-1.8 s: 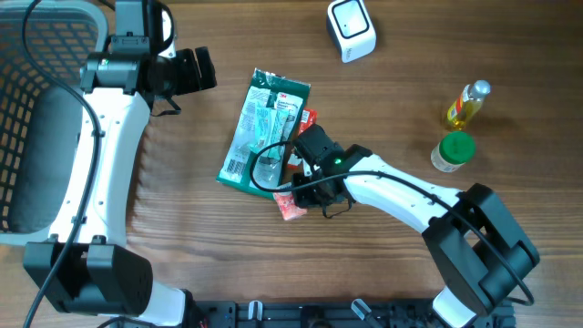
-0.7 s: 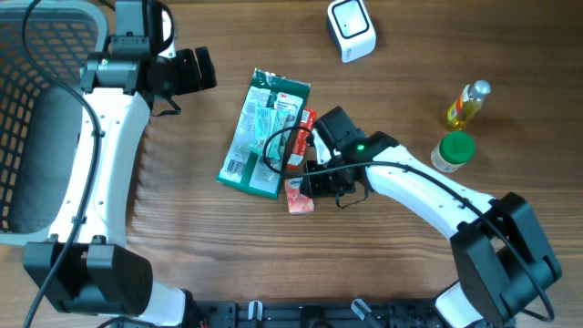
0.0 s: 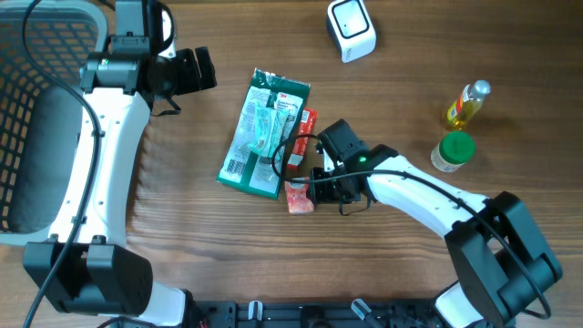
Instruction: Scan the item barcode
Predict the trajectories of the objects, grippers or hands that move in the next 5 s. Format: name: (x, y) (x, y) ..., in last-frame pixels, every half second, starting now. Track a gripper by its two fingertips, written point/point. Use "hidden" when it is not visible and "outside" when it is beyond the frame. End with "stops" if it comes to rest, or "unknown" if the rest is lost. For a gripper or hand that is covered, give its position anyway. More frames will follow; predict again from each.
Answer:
small red and white packet: (299, 196) (299, 196) (299, 196) (300, 189) (313, 179) (318, 175) (317, 173) (317, 171) (325, 164) (338, 164) (372, 137)
robot's right gripper: (308, 194)/(321, 195) (306, 191)/(318, 192) (305, 195)/(312, 196) (306, 177)/(306, 177) (324, 167)/(324, 167) (329, 168)/(329, 168) (329, 164)/(329, 164) (329, 164)/(329, 164) (330, 160)/(330, 160) (347, 162)/(347, 162) (377, 172)/(377, 172)

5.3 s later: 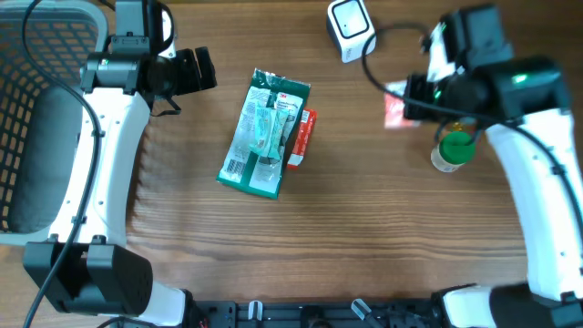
small red and white packet: (401, 105) hidden hidden hidden hidden hidden (399, 124) (410, 151) (418, 172) hidden hidden
robot's right gripper: (414, 101)/(414, 101) (404, 38)/(404, 38) (376, 13)/(376, 13) (370, 10)/(370, 9) (361, 16)/(361, 16) (372, 23)/(373, 23) (402, 139)/(402, 139) (398, 159)/(417, 157) (335, 134)/(349, 135) (281, 147)/(281, 147) (289, 155)/(289, 155)

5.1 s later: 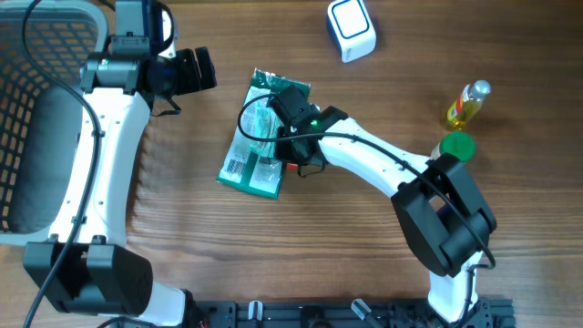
long red stick sachet: (302, 138) (302, 140) (302, 141) hidden (318, 142) (331, 155) (335, 163) stops
robot's right gripper: (289, 154)/(289, 154) (290, 151)/(290, 151) (293, 153)/(293, 153) (322, 177)/(322, 177) (320, 144)/(326, 144) (337, 160)/(337, 160) (333, 164)/(350, 161) (350, 182)/(364, 190) (344, 176)/(358, 188) (342, 175)/(354, 186) (341, 175)/(352, 186)

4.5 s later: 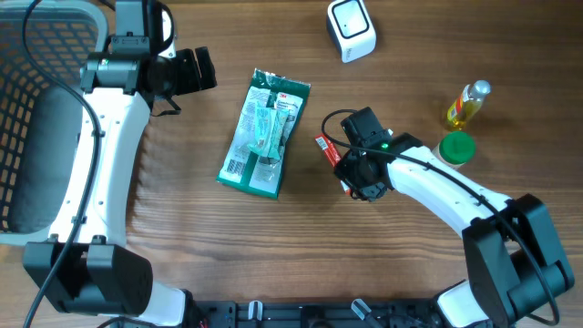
long red stick sachet: (335, 164) (334, 162) (332, 159) (328, 158) (316, 162) (303, 165) (304, 165) (313, 135) (344, 33) (359, 20) (367, 11)
robot's right gripper: (342, 175)/(354, 186) (341, 175)/(352, 186) (347, 180)/(348, 181) (341, 171)/(342, 171) (327, 164)/(328, 164) (329, 168)/(330, 167) (330, 169)/(331, 169) (335, 153)/(336, 153) (396, 23)/(397, 22) (389, 11)/(390, 10) (385, 12)/(385, 11)

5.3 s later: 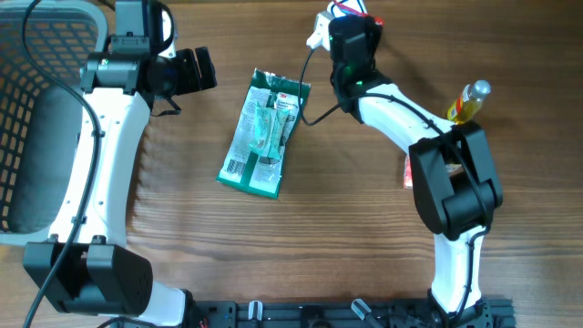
long red stick sachet: (359, 15) (361, 10) (366, 22) (364, 24) (381, 9) (415, 148) hidden hidden hidden (422, 158) (422, 158)
robot's left gripper: (163, 81)/(210, 71) (163, 81)/(210, 71) (163, 81)/(210, 71) (163, 81)/(210, 71) (163, 81)/(210, 71) (163, 81)/(210, 71) (163, 81)/(210, 71) (163, 81)/(210, 71) (163, 81)/(210, 71) (168, 87)/(214, 77) (204, 125)/(248, 118)
robot's right gripper: (367, 22)/(368, 21) (374, 12)/(374, 11) (373, 35)/(373, 34) (367, 39)/(367, 38) (418, 45)/(419, 44) (426, 152)/(427, 153) (426, 156)/(439, 158) (339, 139)/(360, 143) (300, 138)/(324, 146) stops

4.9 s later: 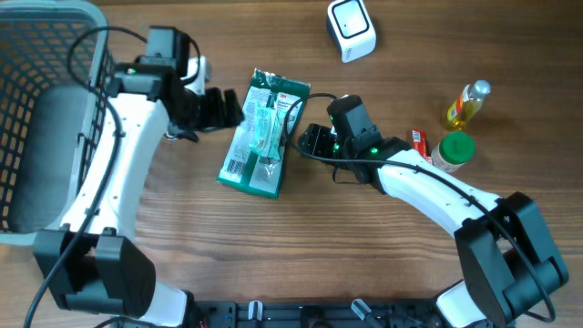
small mint green packet: (268, 131) (268, 131) (271, 134) (282, 143) (293, 153) (298, 156) (301, 157) (312, 162) (321, 166) stops
robot's left gripper: (198, 126)/(240, 118) (248, 134)/(265, 131) (252, 143)/(267, 140) (255, 146)/(255, 146) (280, 140)/(280, 140) (279, 149)/(284, 148) (283, 151)/(288, 150) (308, 162)/(313, 162) stops
robot's right gripper: (300, 140)/(325, 148) (308, 135)/(331, 144) (308, 136)/(330, 144) (304, 131)/(325, 138) (297, 138)/(314, 147) (310, 136)/(322, 141) (318, 139)/(332, 146) (327, 146)/(337, 151) (335, 149)/(335, 149) (335, 151)/(335, 151) (328, 146)/(328, 146)

